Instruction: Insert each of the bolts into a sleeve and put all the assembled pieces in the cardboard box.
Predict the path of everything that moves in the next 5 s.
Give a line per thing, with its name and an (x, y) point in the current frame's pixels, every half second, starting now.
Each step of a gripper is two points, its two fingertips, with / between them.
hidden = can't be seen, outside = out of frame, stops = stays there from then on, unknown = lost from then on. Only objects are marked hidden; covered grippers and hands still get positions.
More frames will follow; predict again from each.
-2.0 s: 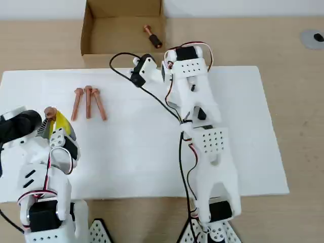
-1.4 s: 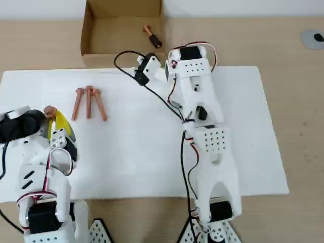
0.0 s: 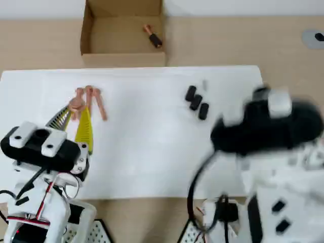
copper bolt: (76, 108) (101, 97) (125, 86) (149, 79) (172, 86) (182, 88) (180, 89) (173, 90) (169, 85) (169, 83) (172, 84)
black sleeve: hidden hidden hidden (182, 102) (174, 101) (171, 100) stops
left gripper: (70, 105)/(86, 106) (94, 93)/(111, 95) (118, 81)/(135, 84) (142, 72)/(160, 77) (165, 77)/(182, 86) (175, 78)/(192, 90) (174, 79)/(190, 91) (169, 81)/(183, 94) (164, 75)/(179, 87) (163, 74)/(179, 85) (168, 74)/(183, 85)
right gripper: (255, 94)/(269, 90) (227, 98)/(241, 94) (199, 101)/(213, 97) (175, 104)/(189, 100) (167, 103)/(181, 98) (164, 103)/(178, 97) stops

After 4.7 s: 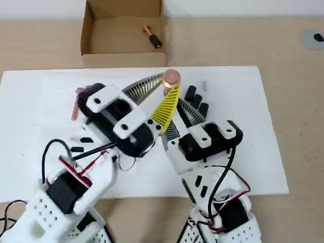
copper bolt: (170, 84) (174, 84) (179, 85) (179, 86) (178, 95) (185, 89) (178, 40) hidden hidden hidden hidden
black sleeve: (170, 102) (171, 101) (171, 100) (171, 100) (175, 101) (183, 93) (177, 44) hidden hidden hidden hidden
left gripper: (164, 74)/(179, 86) (171, 74)/(185, 84) (178, 74)/(190, 83) (178, 74)/(190, 83) (167, 81)/(185, 94) (122, 68)/(145, 73) (73, 95)/(92, 94) (57, 114)/(74, 111) (49, 128)/(66, 124) (44, 143)/(59, 140) (41, 149)/(56, 146)
right gripper: (164, 103)/(177, 97) (164, 103)/(178, 97) (164, 103)/(178, 97) (164, 103)/(178, 97) (169, 102)/(183, 97) (175, 90)/(192, 86) (168, 41)/(186, 38) (158, 30)/(174, 27) (149, 31)/(161, 28) (141, 32)/(151, 29) (140, 33)/(155, 30)

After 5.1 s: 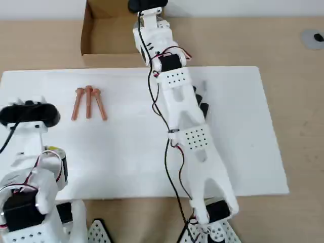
copper bolt: (77, 104) (77, 104) (77, 104) (76, 104) (77, 104) (80, 104) (83, 105) (59, 86) (68, 107) (75, 121) (76, 124)
left gripper: (40, 150)/(55, 147) (51, 129)/(67, 126) (61, 96)/(75, 94) (66, 93)/(79, 91) (73, 91)/(85, 88) (79, 93)/(91, 91) (81, 93)/(91, 91) (58, 70)/(69, 67) (64, 100)/(76, 100) (69, 119)/(81, 122) (71, 122)/(83, 127)
right gripper: (140, 33)/(156, 30) (145, 42)/(162, 38) (163, 27)/(184, 20) (186, 19)/(212, 13) (207, 17)/(237, 12) (218, 34)/(249, 28) (227, 48)/(260, 43) (215, 70)/(244, 66) (201, 76)/(225, 74) (189, 84)/(211, 84) (180, 89)/(205, 91)

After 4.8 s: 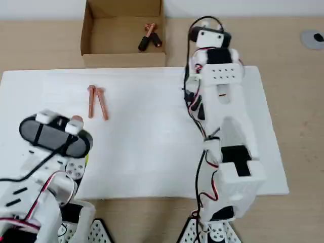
black sleeve: (190, 93) (190, 93) (190, 93) (190, 93) (191, 94) (191, 94) (182, 99) (174, 105) (174, 107) (174, 108) (173, 110)
black sleeve: (195, 102) (195, 102) hidden hidden (228, 119) (238, 125) (248, 131) (257, 137) (262, 140) (267, 143) (263, 141)
black sleeve: (203, 111) hidden hidden hidden (242, 130) (252, 135) (266, 142) (279, 149) hidden hidden hidden
right gripper: (185, 90)/(208, 91) (173, 87)/(199, 90) (176, 89)/(201, 91) (179, 92)/(203, 92) (183, 97)/(203, 92) (185, 100)/(202, 92) (177, 105)/(193, 96) (168, 109)/(183, 100) (169, 111)/(183, 101) (170, 112)/(182, 102) (169, 113)/(179, 105)

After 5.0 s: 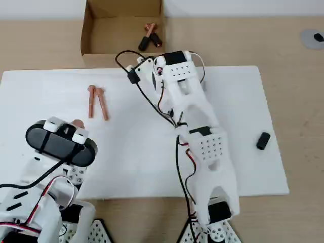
copper bolt: (77, 127) (77, 127) (76, 126) (72, 121) (65, 110) (62, 94) (93, 85) (151, 74) (170, 72) (175, 70) (181, 76)
black sleeve: (173, 110) (176, 107) (171, 83) (168, 38) hidden (166, 104) (180, 96) (183, 95) stops
black sleeve: (263, 141) (255, 136) (250, 133) hidden hidden (228, 121) stops
left gripper: (71, 125)/(84, 130) (71, 125)/(84, 130) (70, 124)/(82, 128) (66, 118)/(79, 121) (58, 106)/(72, 106) (54, 96)/(71, 91) (85, 85)/(102, 83) (144, 71)/(161, 75) (163, 68)/(180, 74) (168, 67)/(184, 73) (174, 71)/(190, 78)
right gripper: (169, 113)/(179, 105) (172, 111)/(182, 103) (166, 87)/(176, 80) (162, 49)/(174, 40) (162, 80)/(174, 72) (160, 107)/(172, 100) (173, 98)/(187, 90) (175, 96)/(189, 89) (176, 97)/(192, 92) stops

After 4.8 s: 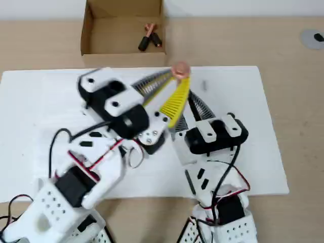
copper bolt: (180, 74) (183, 78) (185, 79) (186, 75) (185, 70) (186, 73) (187, 79) (187, 87) (186, 91) stops
left gripper: (172, 70)/(188, 77) (176, 72)/(192, 80) (178, 73)/(194, 82) (179, 69)/(194, 76) (179, 64)/(194, 70) (180, 67)/(194, 73) (183, 72)/(196, 80) (181, 80)/(195, 88) (173, 84)/(187, 94) (159, 86)/(176, 97) (131, 90)/(152, 100)

